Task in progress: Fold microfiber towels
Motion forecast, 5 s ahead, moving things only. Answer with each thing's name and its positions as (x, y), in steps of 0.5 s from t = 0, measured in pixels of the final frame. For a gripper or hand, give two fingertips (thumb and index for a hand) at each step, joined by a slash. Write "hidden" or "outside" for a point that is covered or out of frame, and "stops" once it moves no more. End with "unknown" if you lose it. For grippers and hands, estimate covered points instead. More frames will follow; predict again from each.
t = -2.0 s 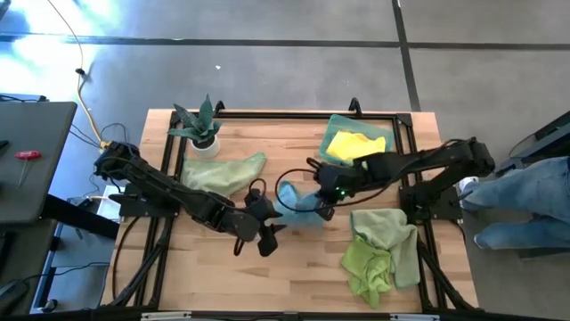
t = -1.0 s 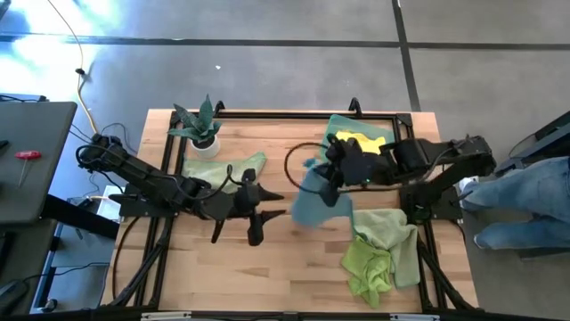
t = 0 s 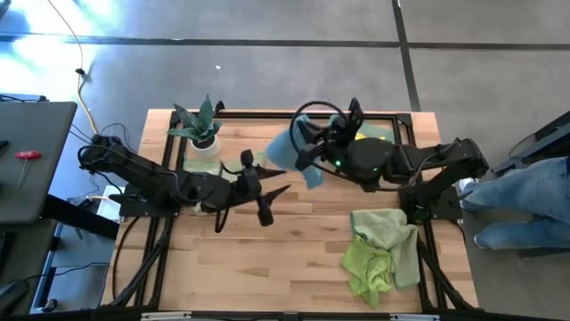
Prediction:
blue microfiber towel: (295, 152) (290, 150) (290, 128) (300, 133) (303, 132) (304, 128) (302, 132) (301, 137) (301, 140) (299, 144) (300, 152)
robot's left gripper: (288, 173)/(292, 185) (287, 183)/(292, 194) (297, 192)/(301, 202) (294, 177)/(299, 185) (300, 177)/(306, 186) (293, 177)/(299, 186) (290, 169)/(298, 177) (289, 167)/(296, 175) (294, 175)/(294, 175) (288, 172)/(289, 173) (289, 176)/(289, 176)
robot's right gripper: (299, 121)/(299, 121) (302, 107)/(302, 107) (304, 95)/(304, 95) (308, 89)/(308, 89) (308, 89)/(308, 89) (308, 89)/(308, 89) (307, 92)/(307, 92) (307, 99)/(307, 99) (305, 102)/(305, 102) (304, 103)/(304, 103) (300, 114)/(300, 114)

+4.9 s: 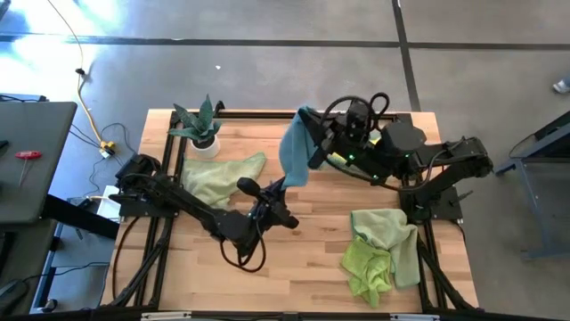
blue microfiber towel: (298, 148) (306, 167) (304, 191) (299, 217) (296, 237) (295, 234) (295, 232) (295, 235) (295, 238) (295, 237) (298, 223)
robot's left gripper: (288, 176)/(288, 176) (291, 180)/(291, 180) (315, 208)/(315, 208) (312, 196)/(312, 196) (305, 186)/(305, 186) (305, 182)/(305, 182) (308, 183)/(308, 183) (307, 185)/(307, 185) (301, 213)/(301, 213) (288, 230)/(288, 230) (277, 205)/(277, 205)
robot's right gripper: (300, 110)/(300, 110) (310, 133)/(313, 130) (338, 149)/(347, 138) (337, 185)/(345, 175) (316, 206)/(323, 198) (313, 223)/(321, 217) (312, 227)/(320, 221) (317, 232)/(321, 229) (324, 228)/(324, 228) (329, 217)/(329, 217) (333, 193)/(333, 193)

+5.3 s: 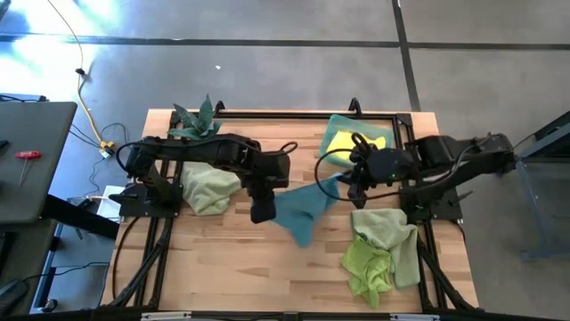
blue microfiber towel: (303, 206) (294, 191) (296, 189) (296, 182) (298, 184) (300, 195) (299, 209) (295, 223) (291, 229) stops
human hand on the left: outside outside outside outside outside outside outside (486, 45)/(478, 47) (455, 72)/(448, 74) outside outside
human hand on the right: outside outside outside outside outside outside outside (545, 88)/(549, 93) (532, 110)/(536, 115) outside outside
robot's left gripper: (272, 205)/(272, 205) (267, 182)/(267, 182) (264, 186)/(264, 186) (265, 175)/(265, 175) (264, 138)/(264, 138) (265, 194)/(265, 194) (265, 230)/(265, 230) (261, 246)/(261, 246) (265, 252)/(265, 252) (272, 231)/(272, 231) (266, 215)/(266, 215)
robot's right gripper: (337, 179)/(337, 179) (332, 168)/(332, 168) (332, 175)/(332, 175) (331, 162)/(331, 162) (331, 128)/(331, 128) (331, 169)/(331, 169) (333, 206)/(333, 206) (329, 231)/(329, 231) (333, 240)/(333, 240) (333, 229)/(333, 229) (328, 210)/(328, 210)

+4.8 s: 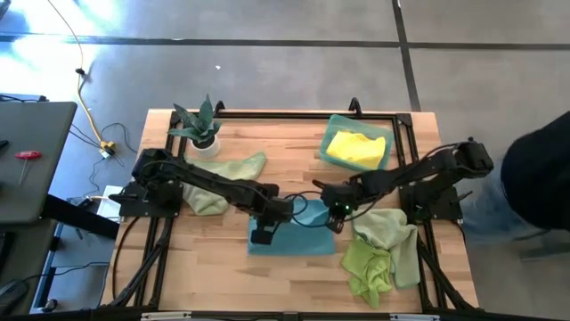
blue microfiber towel: (291, 227) (291, 225) (289, 223) (287, 221) (286, 221) (286, 221) (286, 221) (288, 219) (291, 215) stops
robot's left gripper: (272, 219)/(272, 219) (266, 212)/(266, 212) (266, 204)/(266, 204) (266, 201)/(266, 201) (266, 198)/(266, 198) (267, 204)/(267, 204) (263, 192)/(266, 198) (244, 190)/(250, 199) (250, 217)/(254, 226) (266, 224)/(266, 233) (272, 221)/(272, 229)
robot's right gripper: (329, 215)/(329, 215) (327, 208)/(327, 207) (324, 207)/(328, 198) (320, 209)/(323, 200) (318, 211)/(321, 202) (318, 212)/(321, 202) (317, 214)/(320, 204) (320, 205)/(325, 197) (320, 203)/(325, 194) (332, 229)/(340, 223) (324, 239)/(332, 236)

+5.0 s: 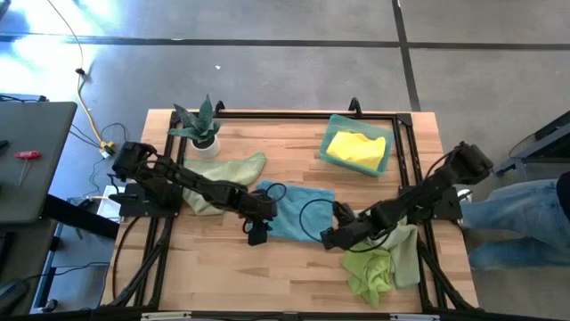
blue microfiber towel: (293, 212) (291, 213) (290, 215) (289, 216) (287, 216) (284, 216) (281, 216) (274, 215) (263, 221) (255, 222) (252, 223)
robot's left gripper: (272, 221)/(272, 229) (264, 224)/(266, 231) (263, 229)/(265, 237) (264, 230)/(266, 238) (264, 231)/(266, 239) (263, 234)/(265, 241) (261, 239)/(263, 246) (249, 231)/(252, 239) (238, 227)/(241, 234) (234, 229)/(238, 237) (232, 232)/(235, 240)
robot's right gripper: (324, 239)/(332, 236) (323, 242)/(332, 240) (320, 241)/(329, 242) (321, 237)/(329, 238) (327, 238)/(327, 238) (321, 231)/(321, 231) (302, 219)/(302, 219) (279, 224)/(279, 224) (258, 230)/(258, 230) (252, 227)/(252, 227) (241, 224)/(241, 224)

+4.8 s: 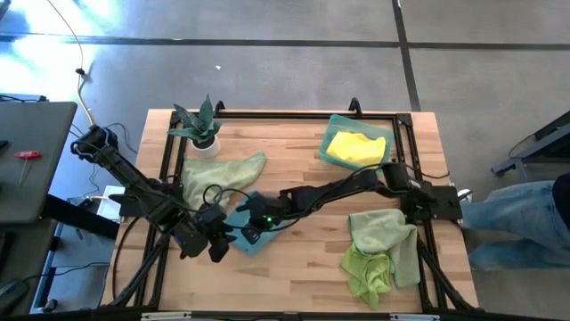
blue microfiber towel: (253, 223) (250, 222) (250, 222) (250, 221) (250, 220) (251, 220) (254, 220) (261, 223) (265, 224) (269, 220) (275, 201)
robot's left gripper: (233, 231)/(236, 238) (230, 236)/(233, 243) (230, 237)/(233, 244) (229, 237)/(233, 244) (230, 232)/(234, 239) (233, 231)/(238, 238) (242, 229)/(247, 236) (256, 235)/(261, 241) (263, 234)/(268, 240) (268, 234)/(272, 240) (271, 227)/(273, 235)
robot's right gripper: (247, 226)/(247, 226) (242, 220)/(242, 220) (235, 218)/(235, 218) (234, 217)/(238, 210) (268, 215)/(271, 205) (280, 225)/(286, 220) (279, 218)/(286, 219) (281, 216)/(290, 218) (276, 212)/(285, 213) (282, 211)/(282, 211) (287, 192)/(287, 192)

